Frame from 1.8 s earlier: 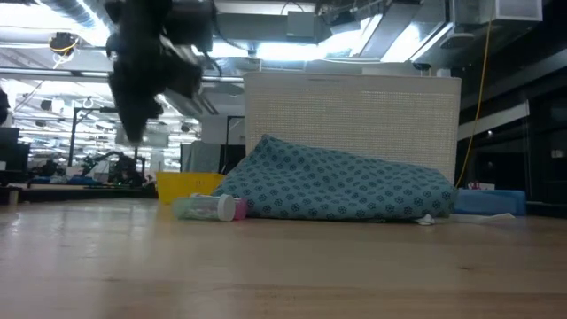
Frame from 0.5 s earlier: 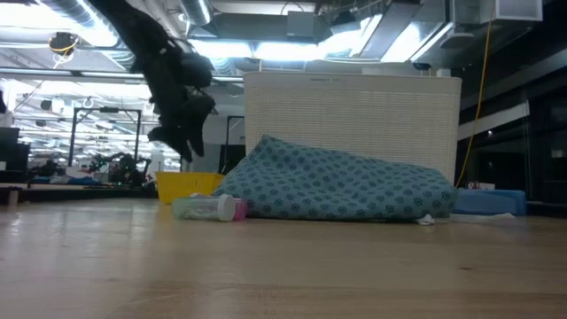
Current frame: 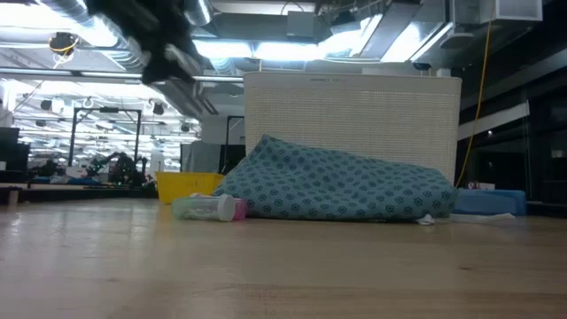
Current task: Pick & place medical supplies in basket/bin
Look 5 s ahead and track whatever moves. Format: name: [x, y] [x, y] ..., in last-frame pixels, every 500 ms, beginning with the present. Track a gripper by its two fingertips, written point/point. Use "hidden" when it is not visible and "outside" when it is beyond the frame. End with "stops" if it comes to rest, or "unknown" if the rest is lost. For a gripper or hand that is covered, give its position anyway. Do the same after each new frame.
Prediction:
left gripper: [192, 82]/[204, 66] [142, 24]/[151, 21] [166, 81]/[174, 78] [190, 138]/[197, 136] [191, 178]/[183, 175] [169, 204]/[184, 196] [177, 215]/[187, 208] [171, 218]/[174, 212] [161, 219]/[156, 214] [173, 205]/[184, 200] [186, 208]/[206, 199]

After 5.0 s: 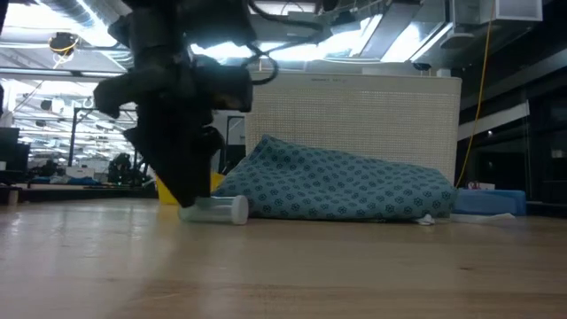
pale green bottle with white cap: [214, 209] [209, 207] [182, 190] [189, 108] [176, 107] [179, 137] hidden hidden hidden hidden hidden
left gripper: [186, 208]/[206, 199] [191, 216]/[204, 209] [163, 197]/[176, 191] [178, 112]/[185, 108] [173, 114]/[180, 109] [175, 143]/[190, 141] [197, 158]/[213, 149] [214, 128]/[224, 108] [192, 132]/[199, 119] [200, 157]/[206, 152] [197, 185]/[208, 180]

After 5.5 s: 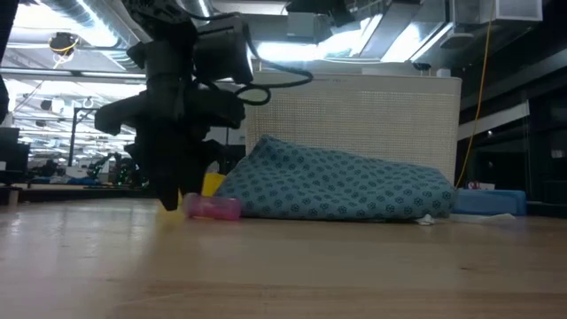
pink bottle with white cap: [211, 206] [214, 207] [213, 207] [209, 195] [205, 132] [183, 113] hidden hidden hidden hidden hidden
left gripper: [170, 211]/[191, 205] [184, 210]/[203, 205] [187, 209]/[203, 205] [184, 197]/[196, 193] [183, 134]/[190, 129] [160, 115]/[175, 113] [178, 140]/[194, 136] [196, 166]/[214, 160] [207, 94]/[223, 73] [168, 17]/[184, 0] [161, 15]/[180, 0]
right gripper: [337, 26]/[291, 9] [337, 26]/[291, 9] [337, 26]/[291, 9] [337, 26]/[291, 9] [336, 26]/[291, 7] [336, 26]/[291, 7] [337, 26]/[291, 8] [338, 26]/[291, 9] [336, 26]/[293, 8] [333, 24]/[303, 0] [344, 28]/[330, 3]

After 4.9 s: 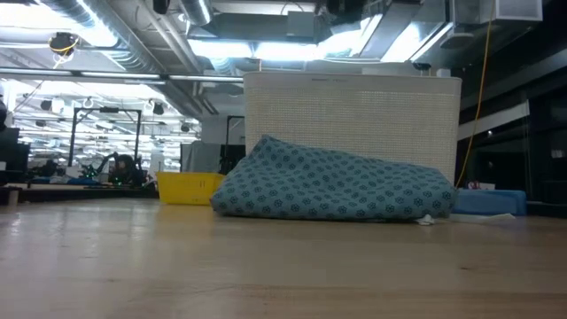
folded blue patterned gown: [330, 184] [330, 184] [330, 184] [330, 184] [330, 184] [330, 184] [330, 184] [330, 184] [336, 183] [367, 181] [410, 180]
left gripper: [161, 13]/[178, 0] [162, 23]/[189, 0] [189, 52]/[206, 24] [206, 85]/[225, 59] [188, 133]/[220, 97] [167, 198]/[203, 164] [214, 215]/[247, 176] [226, 213]/[254, 177] [241, 212]/[268, 181] [279, 203]/[299, 175] [325, 182]/[335, 166]
right gripper: [339, 22]/[326, 0] [361, 49]/[347, 13] [386, 20]/[365, 5] outside outside outside outside outside outside outside outside

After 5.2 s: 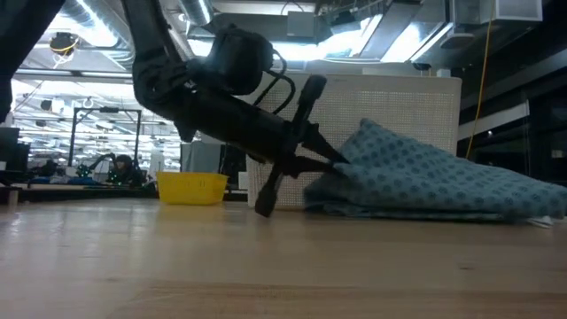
folded blue patterned gown: [427, 180] [436, 130] [372, 71] [339, 18] [347, 39] [363, 78] [364, 79] [365, 80] hidden hidden hidden
left gripper: [343, 174]/[350, 163] [365, 58]/[372, 49] [326, 0]/[332, 0] outside outside [358, 32]/[359, 22] [357, 35]/[357, 19] [356, 38]/[354, 15] outside outside outside

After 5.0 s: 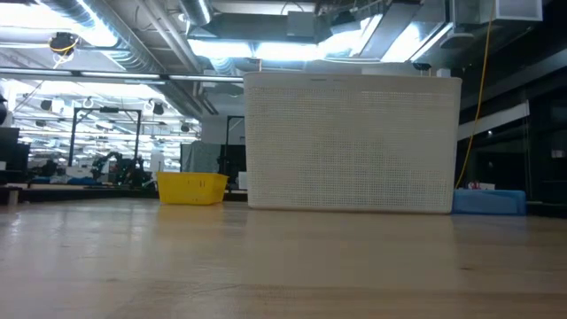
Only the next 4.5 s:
left gripper: outside outside outside outside outside [148, 44]/[139, 20] [142, 92]/[128, 72] [141, 104]/[132, 90] [141, 112]/[137, 104] [141, 116]/[140, 112]
right gripper: outside outside outside outside outside [455, 49]/[460, 19] [452, 74]/[454, 67] stops

